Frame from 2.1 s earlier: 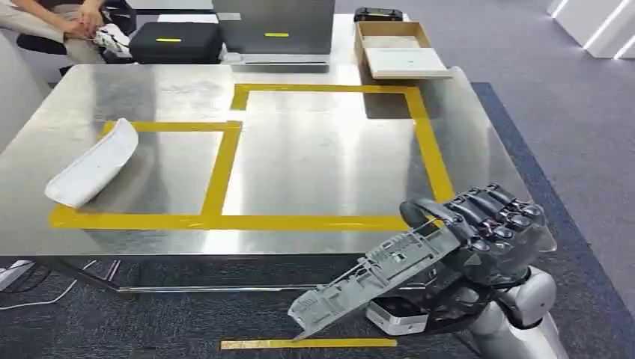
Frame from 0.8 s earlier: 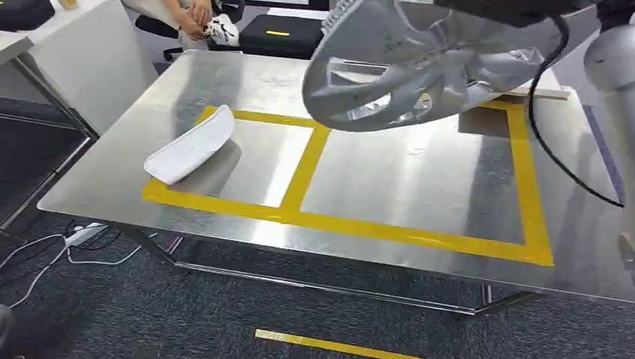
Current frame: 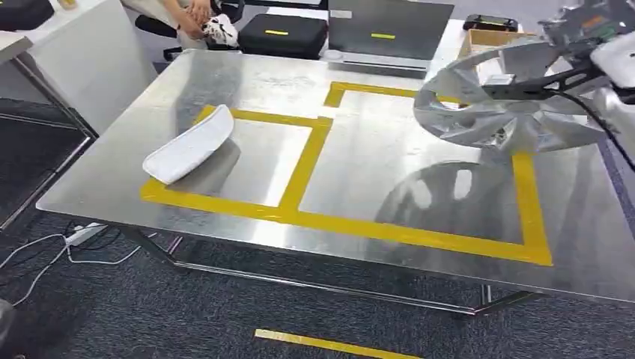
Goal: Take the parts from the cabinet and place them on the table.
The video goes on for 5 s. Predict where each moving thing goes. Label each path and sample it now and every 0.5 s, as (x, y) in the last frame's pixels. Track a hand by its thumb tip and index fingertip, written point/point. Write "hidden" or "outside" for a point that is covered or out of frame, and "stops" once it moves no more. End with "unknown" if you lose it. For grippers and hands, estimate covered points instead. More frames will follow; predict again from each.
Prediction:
grey plastic hubcap: (516, 97) (556, 124) (523, 149) (490, 175) (460, 192) (449, 193) (449, 193) (446, 188) (443, 183) (452, 170) (458, 153)
right robot hand: (516, 65)/(541, 24) (516, 91)/(530, 52) (483, 88)/(483, 49) (451, 84)/(437, 46) (419, 81)/(394, 45) (384, 73)/(353, 32) (337, 64)/(310, 15) (401, 83)/(399, 25) (465, 102)/(488, 36) (520, 211)/(535, 137) (554, 292)/(558, 220)

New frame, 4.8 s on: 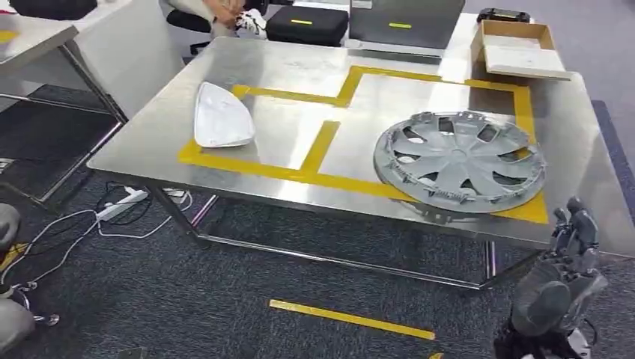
grey plastic hubcap: (459, 161) (455, 141) (454, 123) (467, 111) (480, 99) (488, 92) hidden hidden hidden hidden hidden
right robot hand: (552, 290)/(558, 211) (558, 297)/(559, 233) (564, 302)/(561, 250) outside outside outside outside outside outside outside outside
hand of person in white T-shirt: outside outside outside outside outside outside outside (171, 142)/(163, 148) (206, 134)/(199, 140) (268, 123)/(261, 129) (331, 122)/(324, 127)

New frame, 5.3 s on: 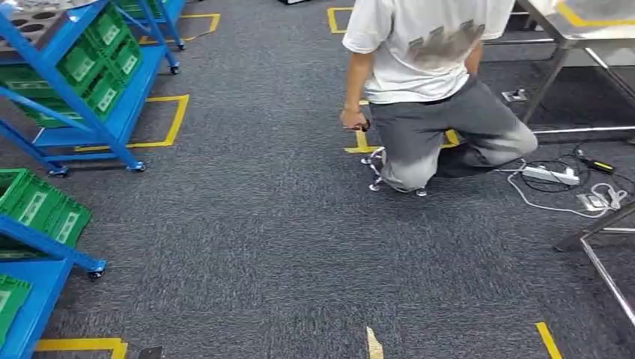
hand of person in white T-shirt: (367, 124)/(360, 129) (438, 135)/(431, 140) (506, 152)/(497, 157) (580, 183)/(570, 187) outside outside outside outside outside outside outside

